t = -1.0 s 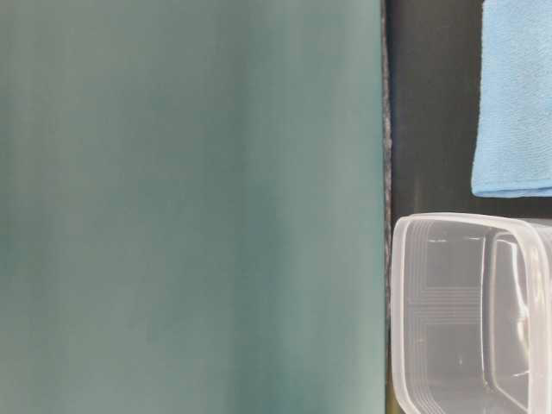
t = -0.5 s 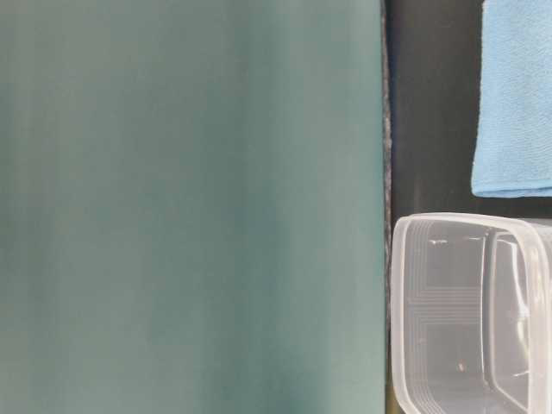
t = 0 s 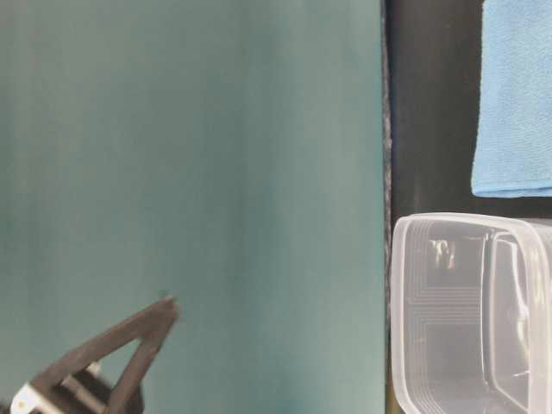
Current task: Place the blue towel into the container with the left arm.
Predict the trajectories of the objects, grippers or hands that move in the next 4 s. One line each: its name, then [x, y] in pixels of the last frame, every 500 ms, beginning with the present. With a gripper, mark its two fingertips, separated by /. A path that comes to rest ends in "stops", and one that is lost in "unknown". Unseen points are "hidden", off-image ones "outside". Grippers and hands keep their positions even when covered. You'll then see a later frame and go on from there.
blue folded towel: [526, 86] [526, 86] [526, 86] [521, 82] [493, 58] [249, 199] [278, 324] [340, 335] [401, 342]
robot gripper: [176, 304]/[172, 301] [301, 173]/[293, 170] [480, 71]/[457, 66] [540, 69]/[539, 66] [473, 50]/[466, 51] [217, 202]/[211, 201] [249, 324]/[242, 321] [279, 331]/[266, 319] [308, 333]/[290, 314]

